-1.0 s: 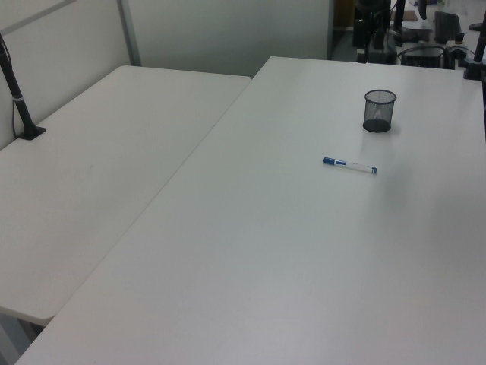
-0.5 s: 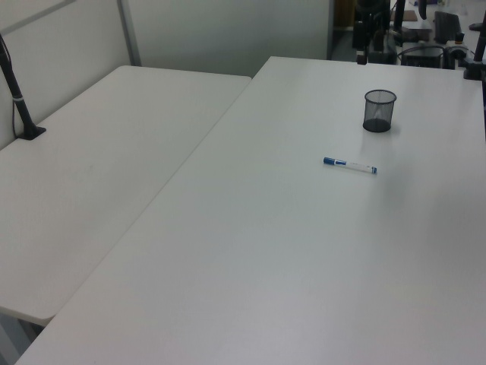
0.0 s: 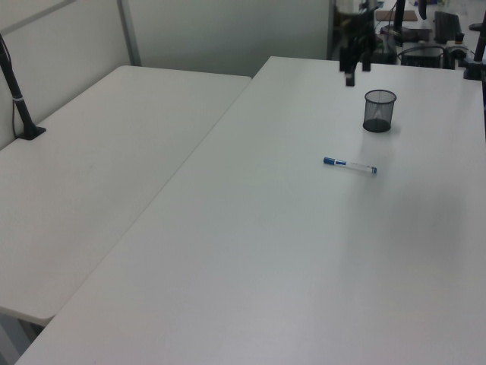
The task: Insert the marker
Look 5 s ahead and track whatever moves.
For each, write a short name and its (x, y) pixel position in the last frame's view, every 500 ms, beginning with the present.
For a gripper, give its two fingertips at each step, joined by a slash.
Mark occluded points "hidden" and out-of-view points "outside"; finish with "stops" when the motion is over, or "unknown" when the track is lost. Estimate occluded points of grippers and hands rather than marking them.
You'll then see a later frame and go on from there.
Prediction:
blue and white marker: (350, 166) (350, 166) (350, 166) (350, 166) (348, 169) (345, 147) (342, 88) (355, 48) (358, 49) (359, 46) (371, 45)
gripper: (366, 73)/(351, 86) (340, 119)/(328, 134) (341, 143)/(330, 157) (337, 159)/(330, 170) (333, 165)/(331, 168) (328, 156)/(325, 159) (334, 65)/(331, 67) (345, 34)/(341, 36) (349, 37)/(345, 38) (350, 33)/(347, 34) (363, 30)/(359, 32)

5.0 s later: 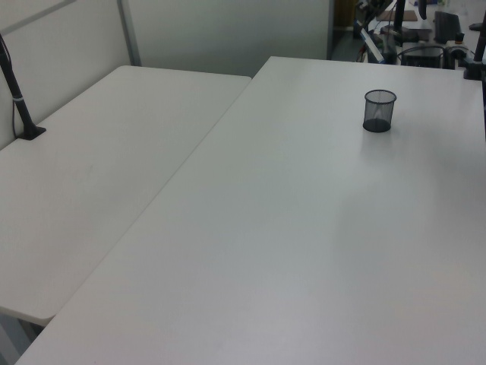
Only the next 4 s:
blue and white marker: (370, 43) (383, 59) (379, 70) (376, 77) (374, 91) (378, 105) stops
gripper: (361, 29)/(358, 31) (374, 45)/(370, 47) (372, 56)/(368, 58) (366, 64)/(362, 66) (372, 61)/(364, 65) (378, 61)/(362, 68) (373, 47)/(353, 58) (373, 48)/(358, 62) (377, 49)/(364, 62)

